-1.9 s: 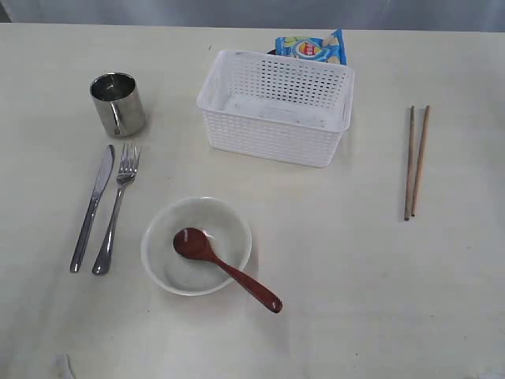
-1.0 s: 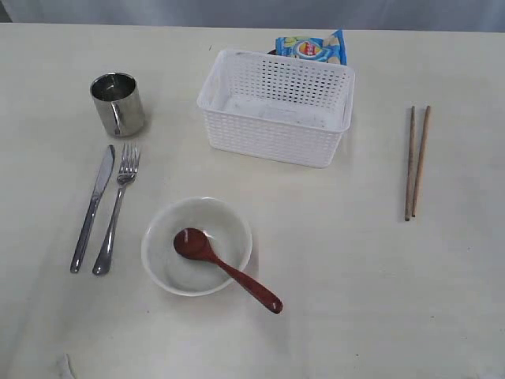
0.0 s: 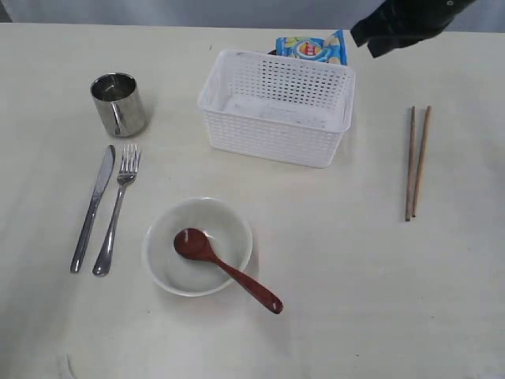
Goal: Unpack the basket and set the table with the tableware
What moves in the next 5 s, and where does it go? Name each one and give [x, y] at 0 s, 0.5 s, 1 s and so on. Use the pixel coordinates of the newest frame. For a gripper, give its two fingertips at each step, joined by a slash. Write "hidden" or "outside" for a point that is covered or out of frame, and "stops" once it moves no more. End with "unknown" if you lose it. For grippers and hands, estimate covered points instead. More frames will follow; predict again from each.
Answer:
white plastic basket: [276, 107] [276, 107] [276, 107] [271, 97] [266, 76] [335, 12] [402, 34] [372, 41] [337, 53] [339, 59] [340, 65]
blue chip bag: [313, 56] [313, 56] [313, 56] [313, 56] [313, 56] [313, 56] [311, 57] [295, 63] [252, 77] [238, 83] [224, 88]
brown wooden plate: [305, 67] [305, 67] [305, 67] hidden hidden [305, 67] [304, 67] [292, 72] [250, 87] [237, 92] [223, 97]
right gripper: [371, 54]/[375, 56] [320, 41]/[327, 38] [310, 50]/[325, 46] [306, 55]/[315, 56] [303, 46]/[310, 53] outside [443, 12]/[452, 13] [409, 25]/[418, 26] [373, 39]/[380, 40] [376, 46]/[383, 46] [378, 53]/[385, 52]

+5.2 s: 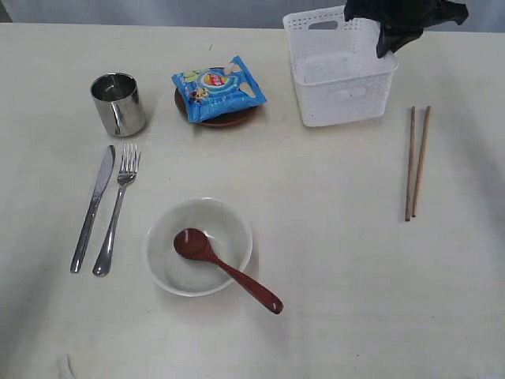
white plastic basket: [341, 67] [342, 82] [343, 97] stops
white bowl: [196, 246] [196, 246] [196, 246] [196, 246] [196, 246] [196, 246] [196, 246] [196, 246] [197, 246] [199, 246] [209, 220]
red-brown wooden spoon: [226, 268] [226, 268] [226, 268] [226, 268] [226, 268] [226, 268] [226, 268] [226, 268] [226, 268] [227, 269] [236, 240]
left gripper: outside outside outside outside outside [28, 219]/[18, 220] [111, 222]/[91, 220] [145, 237]/[118, 234] [153, 238]/[131, 236] [159, 238]/[148, 238] [167, 214]/[157, 214]
right gripper: [379, 56]/[386, 54] [381, 79]/[388, 77] [382, 102]/[389, 100] [383, 96]/[396, 95] [393, 43]/[421, 44] [423, 6]/[429, 6] [417, 6]/[423, 6] [410, 9]/[417, 9] stops

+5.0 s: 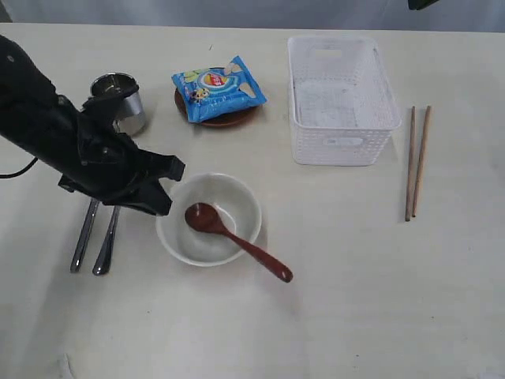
white bowl: [209, 220] [210, 190] [211, 187] stops
red-brown wooden spoon: [236, 240] [237, 209] [237, 204] [239, 202] stops
left gripper: [167, 214]/[157, 214] [170, 192]/[160, 192] outside outside outside outside outside outside outside outside outside
right gripper: [410, 9]/[417, 9] [410, 9]/[417, 9] [423, 16]/[430, 16] [443, 29]/[451, 29] [464, 41]/[472, 41] [471, 45]/[479, 45] [473, 46]/[482, 47] [473, 46]/[482, 46] [470, 50]/[479, 50] [467, 73]/[475, 73] [462, 98]/[470, 98]

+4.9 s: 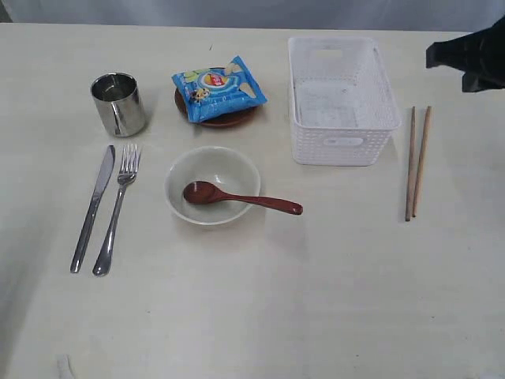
wooden chopstick: [421, 161] [421, 161] [421, 161] [421, 161] [421, 161] [421, 161] [421, 161] [421, 161] [427, 162] [436, 134] [423, 80]
right gripper: [464, 91]/[473, 91] [453, 128]/[460, 129] [438, 155]/[451, 158] [422, 140]/[442, 146] [414, 137]/[437, 144] [415, 129]/[438, 136] [422, 118]/[444, 126] [425, 141]/[446, 149] [428, 141]/[441, 146] [435, 111]/[443, 114] [416, 49]/[425, 53]

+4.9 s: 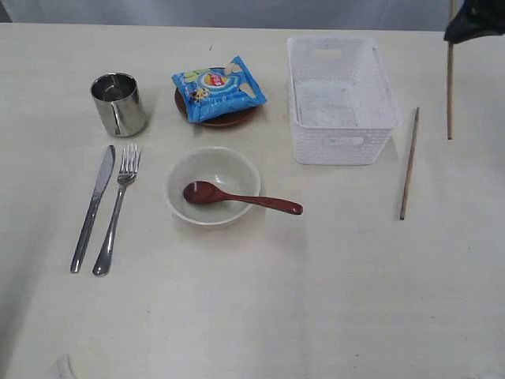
wooden chopstick: [450, 67] [318, 131] [221, 186] [203, 192] [208, 189] [213, 195] [216, 201] stops
right gripper: [446, 39]/[454, 43] [298, 92]/[306, 95] [197, 146]/[205, 147] [187, 157]/[196, 157] [195, 156]/[205, 156] [198, 162]/[213, 162] [196, 167]/[219, 166] outside [456, 21]/[482, 20] [419, 111]/[447, 120] [408, 134]/[434, 144]

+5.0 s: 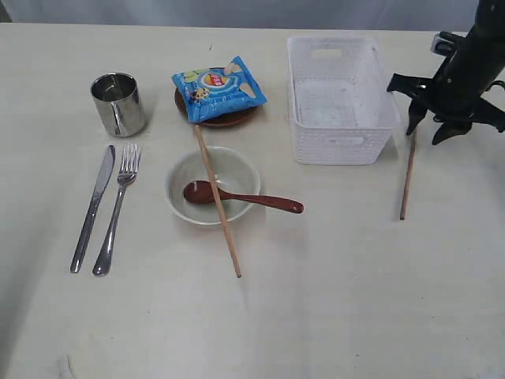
wooden chopstick: [410, 163] [410, 163] [410, 163] [410, 163] [411, 161] [411, 160] [411, 160] [411, 160] [411, 162] [432, 168] [464, 143]
right gripper: [408, 134]/[434, 144] [403, 115]/[429, 125] [437, 98]/[442, 100] [408, 119]/[413, 122] [433, 120]/[439, 122] [458, 121]/[465, 124] [452, 124]/[470, 133] [431, 141]/[455, 153] [418, 155]/[441, 166] [434, 158]/[447, 162] [464, 121]/[472, 123]

